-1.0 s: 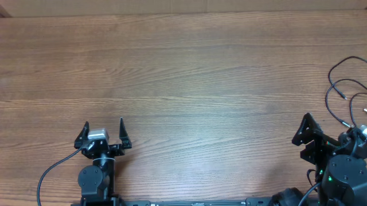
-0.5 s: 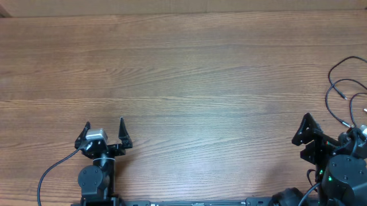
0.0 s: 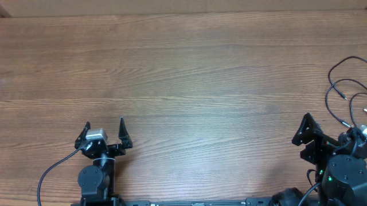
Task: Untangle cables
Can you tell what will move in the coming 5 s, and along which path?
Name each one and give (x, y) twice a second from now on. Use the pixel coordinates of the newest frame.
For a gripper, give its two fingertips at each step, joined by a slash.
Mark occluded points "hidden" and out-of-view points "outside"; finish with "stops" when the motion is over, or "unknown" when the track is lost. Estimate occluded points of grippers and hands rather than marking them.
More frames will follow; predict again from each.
robot's right gripper: (307, 117)/(340, 135) (307, 119)/(340, 136) (328, 131)/(359, 151) (291, 110)/(331, 110) (279, 110)/(315, 106) (276, 110)/(309, 108) (276, 112)/(302, 117) (274, 113)/(304, 116) stops

